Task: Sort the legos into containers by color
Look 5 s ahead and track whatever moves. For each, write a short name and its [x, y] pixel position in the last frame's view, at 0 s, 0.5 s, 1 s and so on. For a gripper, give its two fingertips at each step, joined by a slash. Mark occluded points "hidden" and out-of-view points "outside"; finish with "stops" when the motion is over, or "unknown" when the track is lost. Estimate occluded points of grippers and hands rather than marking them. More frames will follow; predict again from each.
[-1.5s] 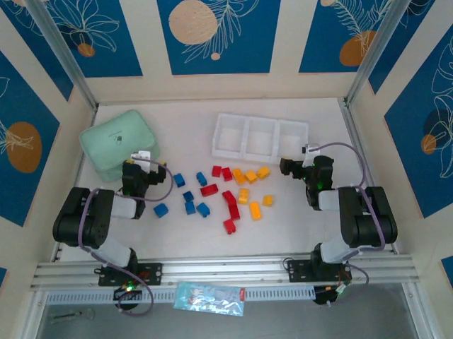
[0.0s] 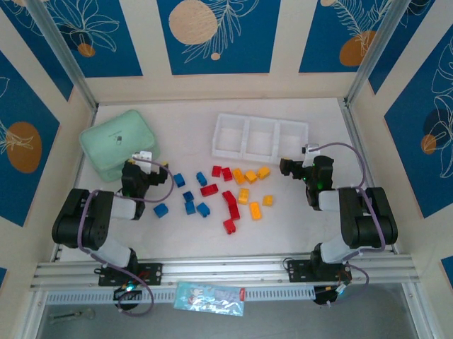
robot's left gripper: [138, 160]/[162, 163] [130, 155]/[156, 157] [119, 165]/[143, 157] [138, 179]/[158, 170] [173, 193]/[193, 191] [189, 193]/[210, 193] [189, 191]/[211, 190] [189, 189]/[211, 188] [185, 186]/[208, 185] [174, 173]/[198, 172] [168, 172]/[191, 168]
robot's right gripper: [286, 159]/[308, 158] [292, 153]/[316, 154] [309, 154]/[326, 168] [285, 164]/[304, 176] [264, 189]/[289, 194] [264, 199]/[281, 202] [265, 199]/[277, 200] [267, 197]/[273, 198] [264, 182]/[268, 182] [239, 146]/[243, 146] [225, 136]/[232, 135]

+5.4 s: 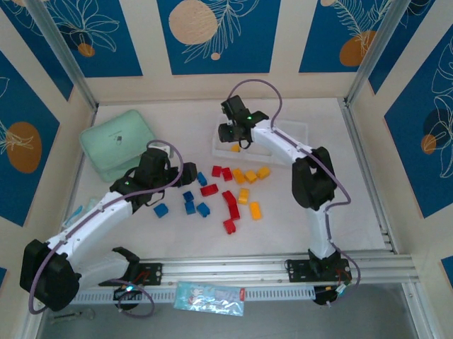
long yellow lego brick: [256, 210] [256, 210] [256, 210] [256, 210] [256, 210] [256, 210] hidden hidden [228, 136] stops
robot's left gripper: [168, 172]/[192, 169] [178, 179]/[200, 176] [188, 195]/[209, 195] [192, 197]/[213, 196] [190, 196]/[212, 195] [188, 196]/[211, 196] [182, 186]/[206, 186] [168, 175]/[192, 172] [167, 171]/[191, 169] [176, 180]/[199, 179] [184, 191]/[206, 191]
robot's right gripper: [225, 135]/[235, 133] [241, 161]/[255, 160] [251, 200]/[267, 198] [249, 213]/[264, 211] [252, 212]/[263, 211] [254, 211]/[262, 210] [245, 184]/[253, 182] [228, 146]/[235, 145] [226, 134]/[238, 133] [241, 169]/[258, 168] [240, 190]/[256, 191]

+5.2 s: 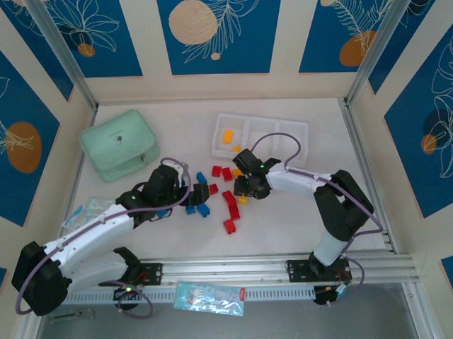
long yellow lego brick: [243, 196] [244, 196] [242, 182] [234, 155] [224, 141] [221, 139] stops
robot's left gripper: [184, 191]/[206, 191] [183, 190]/[206, 190] [181, 185]/[204, 185] [170, 171]/[193, 168] [169, 171]/[192, 167] [178, 176]/[200, 173] [188, 187]/[209, 185] [185, 185]/[207, 183] [182, 185]/[204, 183] [180, 185]/[203, 184] [176, 178]/[200, 177]
robot's right gripper: [241, 191]/[254, 192] [242, 192]/[250, 192] [244, 185]/[252, 185] [231, 148]/[239, 147] [227, 129]/[240, 128] [244, 155]/[259, 154] [247, 179]/[261, 177] [248, 177]/[260, 174] [249, 176]/[258, 174] [250, 177]/[258, 175] [246, 165]/[253, 162]

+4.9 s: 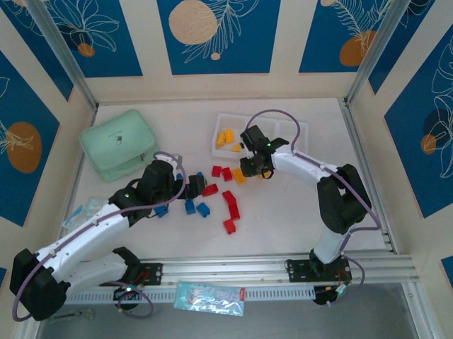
yellow lego brick: [263, 172] [263, 172] [263, 172] [263, 172] hidden hidden [264, 173] [261, 169] [251, 158] [240, 148] [234, 141]
robot's left gripper: [177, 181]/[201, 180] [174, 171]/[197, 170] [176, 169]/[199, 168] [183, 175]/[205, 175] [192, 181]/[213, 180] [192, 180]/[214, 178] [193, 182]/[214, 180] [191, 182]/[213, 181] [180, 174]/[202, 172] [175, 172]/[197, 169] [179, 173]/[200, 170]
robot's right gripper: [248, 171]/[255, 168] [232, 140]/[239, 138] [230, 134]/[243, 130] [255, 170]/[272, 169] [253, 181]/[271, 182] [260, 176]/[277, 176] [261, 170]/[273, 170] [259, 172]/[269, 172] [237, 151]/[246, 149] [227, 129]/[241, 126] [235, 151]/[251, 148]

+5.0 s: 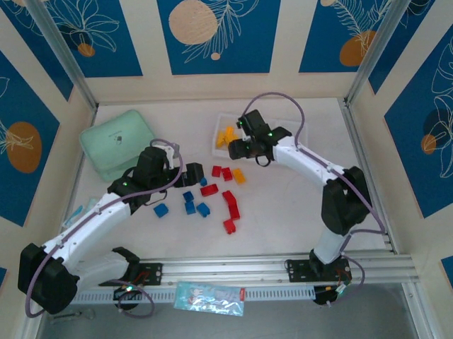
long yellow lego brick: [239, 176] hidden hidden hidden hidden hidden [229, 129] stops
robot's left gripper: [179, 173]/[200, 170] [186, 187]/[207, 184] [188, 185]/[208, 182] [188, 186]/[209, 183] [186, 180]/[208, 177] [181, 171]/[203, 168] [181, 166]/[204, 162] [182, 173]/[204, 170] [183, 187]/[204, 184] stops
robot's right gripper: [236, 151]/[252, 148] [238, 181]/[254, 177] [236, 179]/[249, 176] [238, 180]/[246, 178] [239, 174]/[246, 172] [231, 140]/[238, 138] [227, 126]/[239, 124] [232, 154]/[247, 152] [228, 191]/[245, 187] [225, 199]/[241, 194] [228, 200]/[236, 197]

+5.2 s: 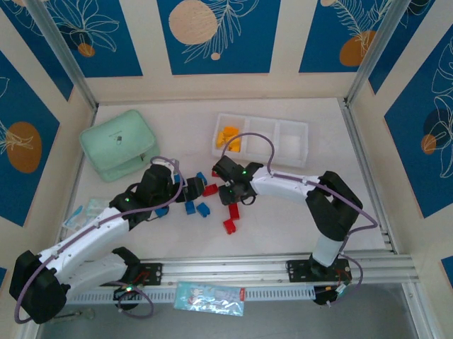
long red lego brick: [230, 198] [240, 180] [250, 161] [258, 147] stops
long red lego brick: [234, 210] [234, 210] [234, 210] [234, 210] [234, 210] [234, 210] [234, 210] [234, 209] [243, 184] [252, 160] [259, 140]
robot's left gripper: [180, 188]/[201, 184] [184, 179]/[206, 177] [190, 174]/[212, 172] [191, 169]/[213, 167] [184, 182]/[205, 181] [177, 194]/[198, 189] [174, 194]/[195, 189] [175, 193]/[196, 188] [182, 185]/[204, 181] [190, 172]/[212, 168] [192, 169]/[212, 165]
robot's right gripper: [228, 198]/[235, 195] [247, 162]/[255, 162] [256, 143]/[265, 143] [250, 141]/[263, 141] [239, 177]/[254, 175] [225, 200]/[244, 196] [229, 208]/[240, 205] [231, 204]/[238, 202] [249, 169]/[256, 169] [257, 132]/[264, 132] [255, 136]/[265, 136]

